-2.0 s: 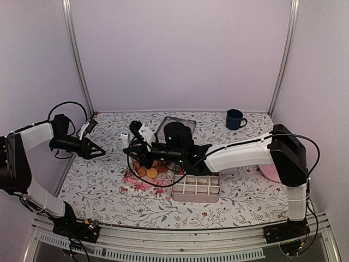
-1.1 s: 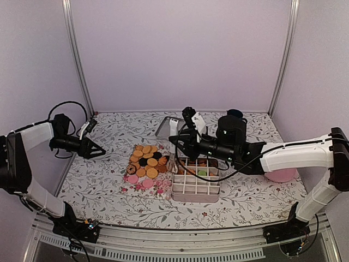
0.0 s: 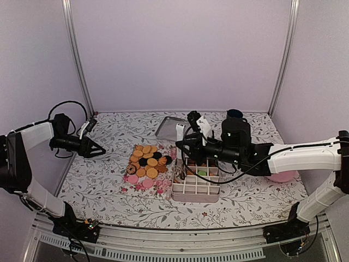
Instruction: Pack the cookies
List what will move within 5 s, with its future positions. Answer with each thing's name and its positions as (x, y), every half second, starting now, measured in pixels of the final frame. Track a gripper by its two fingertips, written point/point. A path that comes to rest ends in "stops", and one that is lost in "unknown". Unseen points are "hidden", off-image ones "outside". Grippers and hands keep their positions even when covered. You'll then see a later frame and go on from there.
white-handled metal tongs: (180, 152) (157, 156) (137, 164) (139, 166) (143, 166) (149, 166) (151, 165) (148, 164) (142, 164) (128, 169) (104, 179)
robot's right gripper: (177, 143)/(181, 139) (160, 133)/(164, 128) (132, 158)/(137, 152) (132, 157)/(139, 150) (136, 158)/(142, 151) (142, 162)/(148, 155) (145, 164)/(151, 158) (136, 152)/(143, 145) (135, 156)/(141, 149) (134, 156)/(141, 149) (136, 157)/(141, 152)

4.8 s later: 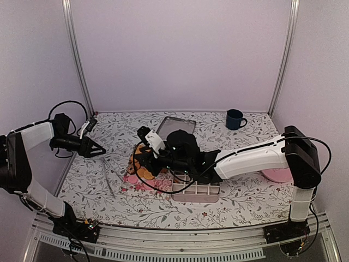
white-handled metal tongs: (111, 176) (92, 184) (85, 184) (83, 184) (86, 183) (100, 170) (118, 149) (127, 139) (128, 140) (129, 140) (130, 143)
robot's left gripper: (101, 148)/(106, 152) (103, 160)/(110, 166) (81, 163)/(90, 172) (78, 178)/(84, 183) (84, 181)/(84, 182) (104, 153)/(104, 153) (131, 134)/(131, 135) (133, 137)/(133, 138) (134, 139)/(134, 139) (135, 138)/(135, 139) (136, 142)/(136, 143)
robot's right gripper: (135, 156)/(140, 151) (142, 162)/(147, 157) (144, 164)/(150, 159) (145, 165)/(150, 160) (145, 164)/(151, 159) (141, 161)/(151, 153) (140, 145)/(145, 132) (136, 143)/(137, 133) (133, 138)/(134, 130) (131, 132)/(134, 124) (136, 133)/(135, 127)

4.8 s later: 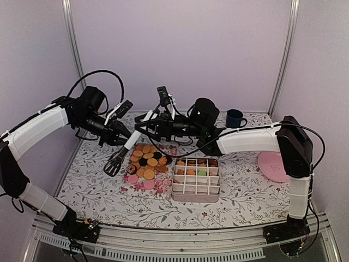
white-handled metal tongs: (130, 143) (130, 144) (131, 145) (135, 148) (133, 152) (133, 156) (137, 163) (142, 168) (148, 171) (151, 172) (152, 172)
robot's left gripper: (136, 142)/(136, 142) (136, 142)/(136, 143) (136, 142)/(136, 142) (135, 139)/(135, 144) (122, 138)/(124, 143) (116, 144)/(119, 148) stops
robot's right gripper: (136, 127)/(136, 120) (135, 135)/(135, 130) (133, 133)/(133, 129) (134, 136)/(135, 133) (138, 136)/(141, 132) (126, 149)/(131, 143) (126, 157)/(132, 150) (131, 163)/(137, 156) (140, 166)/(147, 160) (143, 167)/(150, 161) (143, 168)/(150, 161)

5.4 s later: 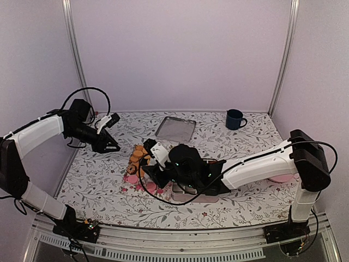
white-handled metal tongs: (152, 172) (152, 171) (152, 169) (152, 167) (161, 166) (178, 167) (191, 168) (194, 170) (196, 171) stops
pink round cookie: (151, 187) (151, 187) (152, 184) (152, 182) (162, 180) (177, 180) (189, 179) stops
robot's left gripper: (117, 145)/(119, 149) (117, 145)/(119, 149) (117, 144)/(120, 149) (117, 144)/(120, 149) (117, 145)/(120, 149) (118, 145)/(120, 149) (118, 145)/(120, 149) (118, 145)/(120, 149) (118, 145)/(120, 149) (119, 146)/(121, 150) (124, 148)/(126, 152)
robot's right gripper: (143, 169)/(150, 161) (143, 170)/(150, 162) (144, 171)/(151, 163) (143, 168)/(149, 162) (163, 140)/(170, 134) (185, 158)/(191, 153) (190, 154)/(197, 150) (191, 155)/(200, 149) (192, 150)/(199, 145) (193, 151)/(203, 142) (204, 162)/(212, 153)

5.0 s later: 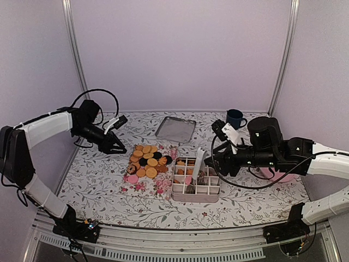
white-handled metal tongs: (196, 171) (196, 171) (197, 171) (199, 168) (203, 163) (203, 158) (203, 158) (202, 157) (202, 156) (203, 155) (199, 152)
robot's right gripper: (204, 162)/(212, 153) (205, 170)/(211, 163) (199, 163)/(202, 159) (203, 159)/(204, 158) (208, 149)/(209, 148) (206, 147)/(207, 146) (206, 145)/(206, 144) (205, 144)/(205, 144) (203, 145)/(204, 144) (204, 144)/(205, 143) (202, 135)/(202, 135)

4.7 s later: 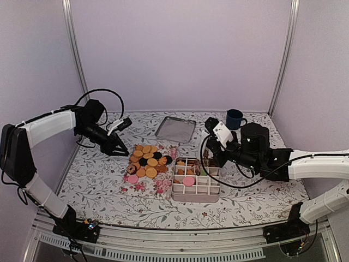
white-handled metal tongs: (203, 154) (195, 150) (174, 142) (164, 140) stops
robot's left gripper: (127, 151)/(128, 155) (127, 151)/(128, 155) (147, 152)/(145, 157) (152, 162)/(150, 163) (151, 164)/(151, 164) stops
robot's right gripper: (204, 140)/(204, 140) (198, 138)/(198, 138) (176, 131)/(176, 131) (168, 125)/(168, 125) (170, 132)/(180, 121) (171, 135)/(174, 122) (166, 142)/(168, 135) (172, 140)/(175, 134) (171, 139)/(174, 133) (165, 140)/(167, 135) (164, 134)/(166, 129)

